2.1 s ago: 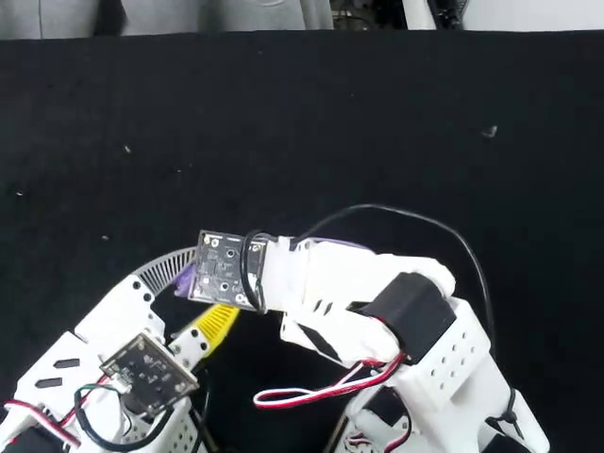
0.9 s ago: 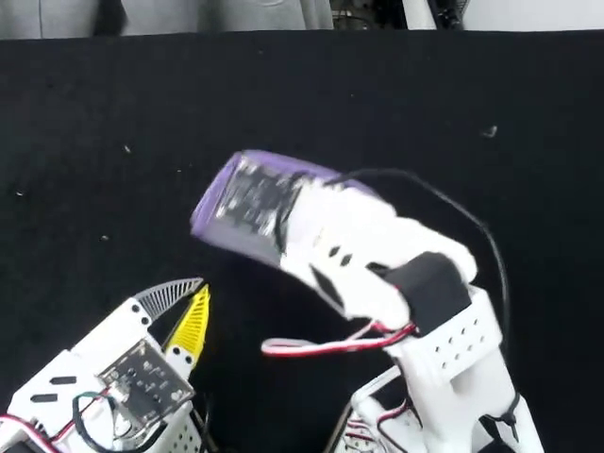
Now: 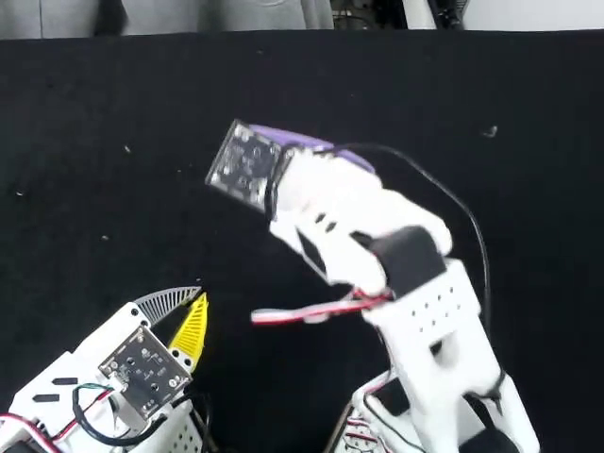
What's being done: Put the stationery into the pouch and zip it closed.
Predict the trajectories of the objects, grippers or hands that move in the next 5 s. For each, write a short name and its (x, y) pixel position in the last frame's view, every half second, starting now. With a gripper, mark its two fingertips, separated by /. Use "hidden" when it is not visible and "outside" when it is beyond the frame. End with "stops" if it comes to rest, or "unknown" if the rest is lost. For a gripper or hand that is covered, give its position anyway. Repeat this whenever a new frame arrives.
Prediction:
translucent purple zipper pouch: (300, 177) (298, 226) (298, 261) (305, 270) (306, 273) (307, 274) (309, 273) (311, 268) (311, 263) stops
left gripper: (201, 288)/(206, 293) (173, 275)/(184, 281) (168, 274)/(228, 316) (187, 274)/(242, 324) (209, 272)/(255, 327) (235, 273)/(271, 336) (261, 280)/(259, 302) (267, 277)/(266, 295) stops
right gripper: (240, 169)/(244, 162) (247, 223)/(251, 216) (255, 270)/(258, 263) (263, 296)/(266, 289) (264, 307)/(267, 300) (264, 311)/(267, 305) (266, 310)/(269, 303) (286, 281)/(290, 275) (320, 263)/(325, 256) (361, 255)/(367, 249) (398, 250)/(405, 244)

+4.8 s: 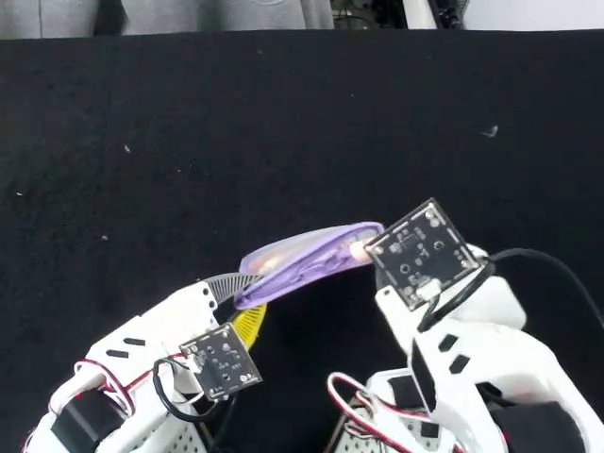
translucent purple zipper pouch: (311, 260) (312, 260) (315, 261) (317, 262) (309, 257) (290, 225) (340, 223) (349, 246) (344, 272) (338, 299) (337, 304)
left gripper: (267, 276)/(268, 293) (267, 275)/(269, 292) (268, 275)/(269, 292) (268, 275)/(270, 292) (260, 270)/(263, 285) (242, 245)/(248, 259) (214, 230)/(261, 264) (176, 222)/(238, 249) (134, 215)/(203, 227) (93, 208)/(168, 205) (87, 210)/(163, 204)
right gripper: (377, 255)/(384, 248) (429, 243)/(437, 238) (466, 242)/(474, 237) (503, 240)/(512, 237) (579, 210)/(589, 209) (576, 189)/(602, 191) (574, 185)/(602, 188) (530, 158)/(561, 159) (475, 125)/(508, 124) (419, 92)/(454, 88) (408, 43)/(447, 39)

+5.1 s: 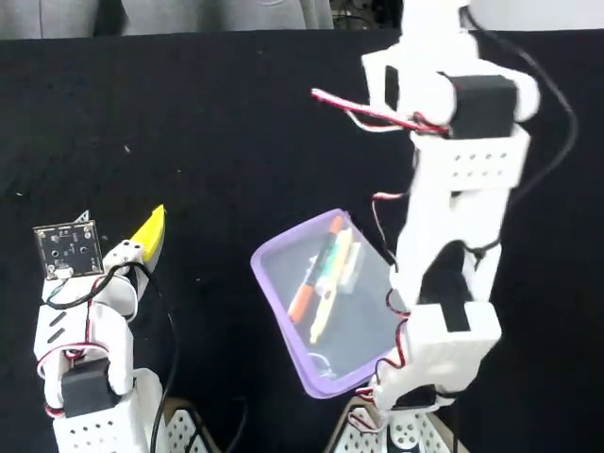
translucent purple zipper pouch: (337, 304) (337, 304) (337, 304) (337, 298) (336, 288) (325, 263) (294, 253) (249, 252) (236, 252) stops
left gripper: (88, 210)/(163, 205) (123, 231)/(201, 234) (196, 285)/(258, 310) (225, 292)/(280, 321) (247, 289)/(297, 322) (243, 249)/(290, 284) (215, 223)/(268, 247) (171, 206)/(235, 209) (118, 205)/(173, 196) (82, 218)/(90, 217) (85, 250)/(92, 249)
right gripper: (408, 33)/(448, 28) (387, 100)/(422, 76) (364, 231)/(393, 202) (359, 231)/(379, 211) (346, 229)/(359, 217) (303, 218)/(313, 209) (301, 176)/(316, 168) (326, 113)/(351, 105) (383, 125)/(402, 119) (416, 171)/(433, 168) (418, 214)/(428, 212)

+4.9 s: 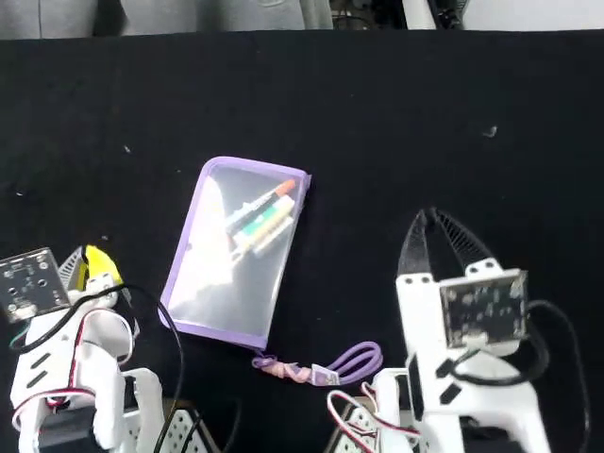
left gripper: (81, 246)/(89, 245) (99, 263)/(107, 262) (111, 281)/(118, 280) (115, 291)/(121, 290) stops
right gripper: (422, 210)/(432, 208) (401, 231)/(411, 229) (401, 261)/(409, 259) (410, 281)/(418, 280) (412, 289)/(419, 288) stops

